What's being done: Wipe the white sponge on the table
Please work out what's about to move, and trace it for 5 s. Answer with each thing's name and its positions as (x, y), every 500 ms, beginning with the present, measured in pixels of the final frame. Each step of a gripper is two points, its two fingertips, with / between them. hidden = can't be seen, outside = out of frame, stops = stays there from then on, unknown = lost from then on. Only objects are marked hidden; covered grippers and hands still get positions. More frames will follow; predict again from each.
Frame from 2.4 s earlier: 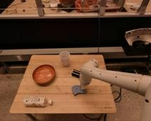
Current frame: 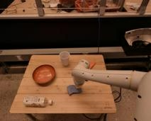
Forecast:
blue-gray sponge: (74, 90) (74, 90) (73, 89) (71, 88) (67, 90) (66, 93) (66, 96) (68, 100) (71, 101) (76, 98) (80, 95)
robot's right gripper: (76, 88)/(76, 86) (76, 87)/(76, 86) (75, 87)/(74, 86) (73, 86)/(73, 85) (69, 87)/(69, 86) (68, 91)/(67, 89) (67, 94)/(67, 92) (69, 97)/(69, 96) (73, 99)/(72, 97) (79, 98)/(78, 96) (84, 93)/(83, 92)

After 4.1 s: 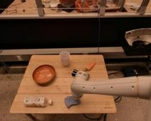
blue-gray sponge: (72, 101) (77, 98) (81, 94) (79, 90) (75, 88) (71, 90) (66, 95) (64, 100) (67, 104) (72, 104) (76, 102)
robot's right gripper: (75, 99)/(74, 97) (80, 97)/(79, 96) (84, 92)/(84, 90) (81, 88)/(81, 86) (77, 86)/(77, 84) (72, 87)/(71, 85) (66, 90)/(65, 89) (66, 97)/(65, 95) (69, 101)/(69, 99) (75, 102)/(74, 100) (80, 98)/(79, 97)

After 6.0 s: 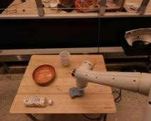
blue-gray sponge: (76, 93) (72, 92) (68, 92) (64, 97) (65, 104) (70, 106) (75, 105) (80, 101) (83, 95) (83, 90) (77, 87)
robot's right gripper: (78, 90)/(78, 88) (74, 88)/(73, 87) (70, 90)/(69, 88) (66, 94)/(65, 92) (67, 100)/(66, 98) (72, 103)/(71, 101) (78, 103)/(77, 101) (83, 98)/(82, 96) (86, 93)/(86, 91) (85, 88)/(85, 86) (79, 85)/(79, 84)

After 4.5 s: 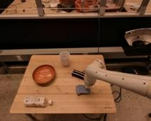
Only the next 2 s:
blue-gray sponge: (83, 90) (77, 87) (73, 91) (69, 94) (65, 96)
robot's right gripper: (85, 88)/(85, 86) (79, 85)/(79, 84) (73, 85)/(73, 84) (68, 90)/(67, 88) (67, 95)/(67, 93)

